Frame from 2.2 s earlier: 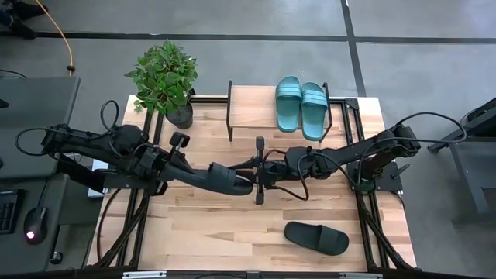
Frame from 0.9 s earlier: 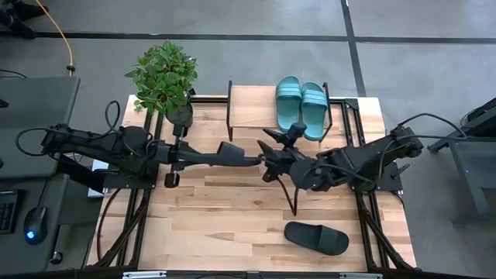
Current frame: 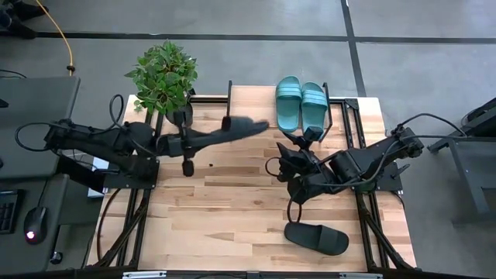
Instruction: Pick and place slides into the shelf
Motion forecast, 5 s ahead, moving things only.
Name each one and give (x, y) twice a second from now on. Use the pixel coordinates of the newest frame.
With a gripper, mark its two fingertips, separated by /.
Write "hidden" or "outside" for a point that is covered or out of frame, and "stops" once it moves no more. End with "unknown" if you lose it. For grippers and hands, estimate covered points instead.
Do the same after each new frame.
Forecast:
black slide sandal: (229, 133) (230, 115) (235, 113) (239, 110) stops
robot's left gripper: (215, 137)/(215, 141) (220, 120)/(222, 124) (223, 117)/(225, 120) (236, 113)/(237, 115) (237, 106)/(238, 109) (235, 104)/(236, 107) (238, 105)/(239, 108) (238, 105)/(238, 108) (237, 105)/(237, 108) (237, 110)/(237, 113) (238, 109)/(239, 120)
robot's right gripper: (277, 142)/(283, 133) (282, 147)/(287, 138) (287, 154)/(292, 145) stops

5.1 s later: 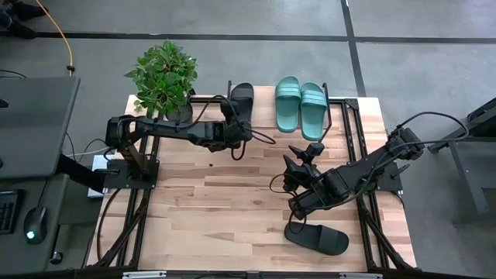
robot's left gripper: (238, 109)/(238, 121) (236, 105)/(238, 121) (241, 118)/(242, 133) (243, 119)/(243, 134) (248, 121)/(248, 137) (247, 124)/(248, 140) (244, 115)/(245, 131) (251, 136)/(251, 152) (245, 150)/(248, 167) (243, 159)/(246, 176) (248, 170)/(250, 189)
robot's right gripper: (284, 155)/(289, 147) (284, 155)/(288, 147) (284, 156)/(288, 148) (284, 156)/(288, 148) (283, 157)/(288, 148) (283, 157)/(288, 149) (283, 157)/(288, 149) (283, 157)/(288, 149) (283, 160)/(287, 152) (284, 168)/(287, 159) (286, 180)/(289, 171)

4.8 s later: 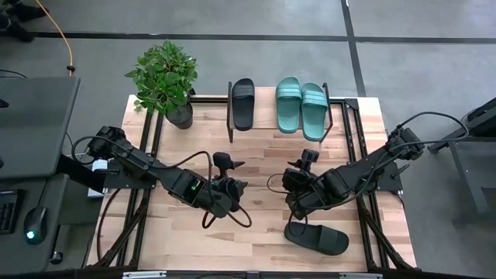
robot's left gripper: (245, 163)/(247, 181) (247, 182)/(247, 202) (244, 191)/(243, 211) (244, 191)/(243, 211) (242, 190)/(241, 209) (240, 187)/(239, 206) (237, 184)/(237, 203) (233, 180)/(233, 199) stops
robot's right gripper: (284, 172)/(287, 163) (288, 191)/(293, 182) (297, 210)/(302, 201) (299, 223)/(303, 215) (282, 223)/(286, 216) (292, 222)/(299, 217) (295, 225)/(303, 220) (313, 236)/(322, 232) stops

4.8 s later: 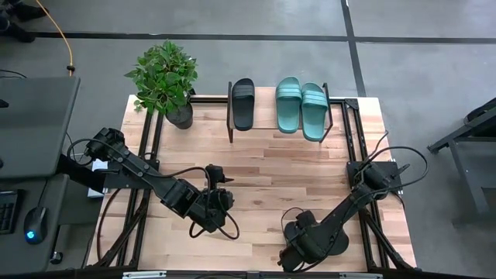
black slide sandal: (316, 238) (316, 238) (316, 238) (316, 238) (317, 239) (317, 239) (317, 239) (316, 238) (312, 236) (304, 228) (296, 216)
robot's left gripper: (233, 180)/(234, 199) (233, 180)/(234, 199) (233, 180)/(234, 199) (233, 181)/(234, 199) (233, 181)/(234, 199) (233, 181)/(233, 200) (233, 181)/(233, 200) (233, 180)/(234, 199) (235, 181)/(235, 200) (232, 196)/(230, 215) (232, 202)/(228, 221)
robot's right gripper: (316, 240)/(325, 236) (319, 238)/(328, 234) (319, 240)/(327, 236) (320, 239)/(329, 236) (321, 240)/(329, 237) (320, 238)/(328, 234) (322, 238)/(327, 236) (323, 235)/(323, 235) (319, 232)/(319, 232) (310, 222)/(310, 222) (299, 205)/(299, 205)

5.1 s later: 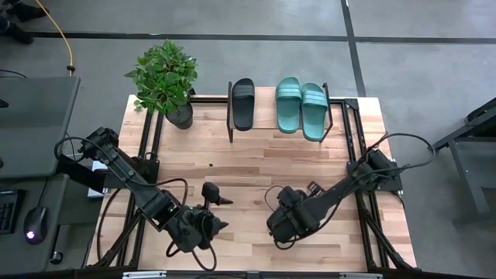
black slide sandal: (295, 213) (284, 201) (273, 190) (270, 187) (264, 186) (256, 187) (252, 184) stops
robot's left gripper: (232, 203)/(228, 222) (237, 207)/(233, 227) (242, 195)/(239, 214) (249, 198)/(245, 218) (252, 200)/(248, 220) (251, 199)/(248, 219) (251, 199)/(248, 218) (251, 199)/(248, 218) (250, 205)/(249, 214) (249, 206)/(248, 212) (249, 200)/(246, 216)
robot's right gripper: (298, 201)/(298, 201) (291, 189)/(291, 189) (274, 175)/(274, 175) (273, 171)/(273, 171) (265, 171)/(265, 171) (259, 172)/(259, 172) (254, 167)/(254, 167) stops

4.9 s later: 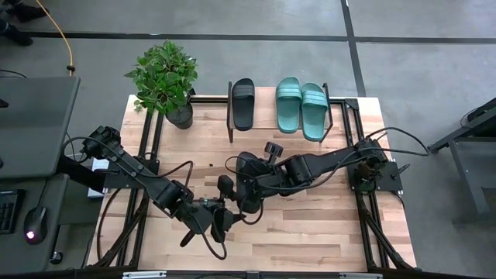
black slide sandal: (249, 182) (247, 186) (247, 188) (247, 190) (245, 190) (243, 190) (238, 187) (239, 166) (250, 147) (259, 128) (262, 113)
robot's left gripper: (249, 200)/(246, 215) (251, 195)/(248, 209) (253, 198)/(251, 208) (253, 201)/(252, 205) (251, 199)/(250, 203) (250, 196)/(249, 200) (244, 195)/(243, 198) (247, 176)/(246, 179) (257, 154)/(256, 157) (267, 133)/(266, 136) (270, 120)/(270, 123)
robot's right gripper: (251, 167)/(251, 167) (249, 171)/(249, 171) (249, 172)/(249, 172) (249, 174)/(249, 173) (249, 172)/(250, 168) (249, 170)/(251, 158) (255, 149)/(260, 137) (257, 148)/(261, 135) (270, 119)/(277, 106) (276, 117)/(282, 103) (276, 117)/(282, 104)

